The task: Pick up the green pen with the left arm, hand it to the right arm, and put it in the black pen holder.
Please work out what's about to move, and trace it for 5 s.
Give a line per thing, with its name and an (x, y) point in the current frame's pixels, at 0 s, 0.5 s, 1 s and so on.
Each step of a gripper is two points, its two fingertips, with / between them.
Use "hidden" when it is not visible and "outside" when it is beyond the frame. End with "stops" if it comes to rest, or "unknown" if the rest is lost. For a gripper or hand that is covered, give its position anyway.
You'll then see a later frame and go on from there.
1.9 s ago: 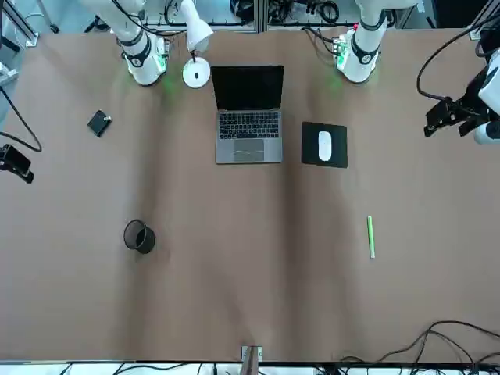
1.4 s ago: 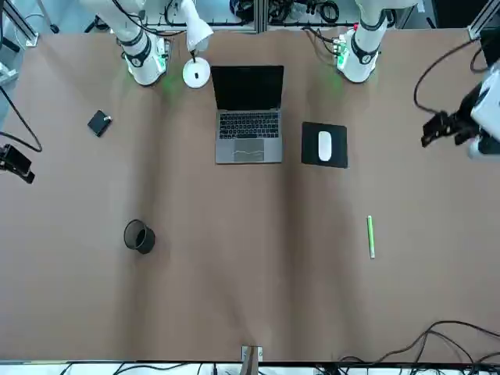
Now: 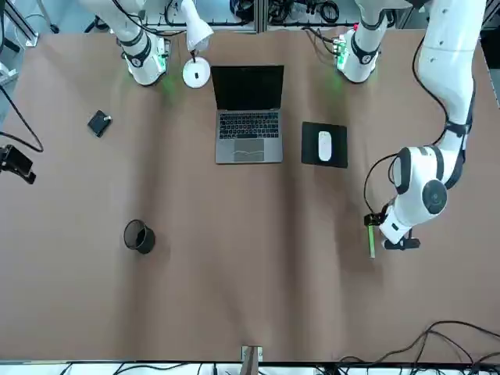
green pen: (371, 237) (371, 237) (373, 242) (373, 260) (346, 251) (320, 241) (292, 224) (265, 205) (246, 192) (234, 186) (231, 182)
left gripper: (32, 184)/(0, 186) (32, 184)/(0, 186) (32, 184)/(0, 186) (32, 184)/(0, 186) (32, 184)/(0, 186) (32, 184)/(0, 186) (33, 184)/(0, 185) (35, 184)/(0, 183) (39, 186)/(3, 183) (43, 187)/(7, 184) (84, 188)/(50, 186)
right gripper: (366, 224)/(380, 223) (367, 222)/(376, 222) (369, 225)/(375, 225) (367, 242)/(374, 241) (347, 235)/(353, 236) (327, 227)/(332, 231) (303, 213)/(307, 220) (278, 196)/(281, 203) (261, 186)/(263, 193) (251, 180)/(252, 188) (248, 177)/(249, 185)

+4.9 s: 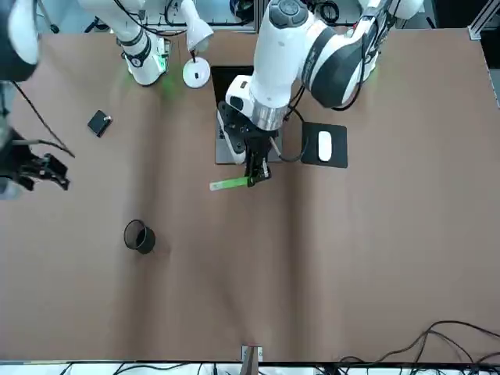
green pen: (232, 183) (229, 180) (228, 179) (228, 179) (228, 180) (228, 180) (229, 179) (224, 183) (188, 206) (140, 232) (119, 245)
left gripper: (66, 189)/(32, 189) (146, 187)/(119, 178) (195, 198)/(186, 177) (218, 197)/(213, 173) (221, 194)/(216, 174) (222, 190)/(218, 177) (222, 188)/(219, 179) (217, 192)/(215, 184) (184, 214)/(181, 206) (140, 238)/(135, 232) (117, 251)/(115, 244)
right gripper: (248, 178)/(250, 186) (246, 175)/(248, 183) (245, 175)/(247, 183) (245, 174)/(246, 182) (245, 175)/(247, 183) (245, 174)/(248, 184) (245, 172)/(250, 187) (247, 169)/(252, 186) (279, 172)/(290, 189) (342, 182)/(366, 204) (384, 180)/(422, 201)

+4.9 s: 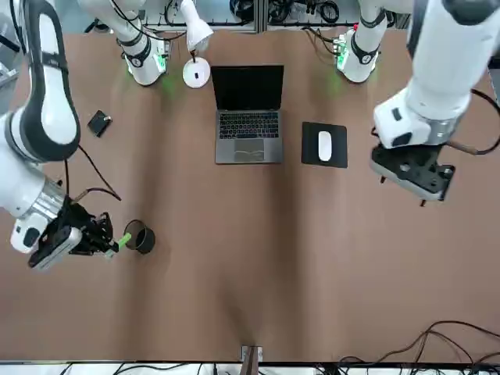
green pen: (119, 245) (122, 244) (125, 243) (131, 238) (140, 230) (138, 240) stops
left gripper: (116, 252)/(114, 245) (119, 250)/(117, 243) (122, 249)/(120, 241) (120, 250)/(125, 235) (116, 252)/(130, 227) (71, 217)/(97, 200) (26, 173)/(60, 166) (6, 154)/(43, 152) (6, 157)/(43, 156) (3, 159)/(40, 159) (1, 162)/(38, 162)
right gripper: (381, 183)/(422, 206) (394, 169)/(420, 179) (407, 155)/(419, 152) (411, 145)/(416, 136) (409, 138)/(413, 129) (407, 142)/(412, 132) (407, 142)/(412, 133) stops

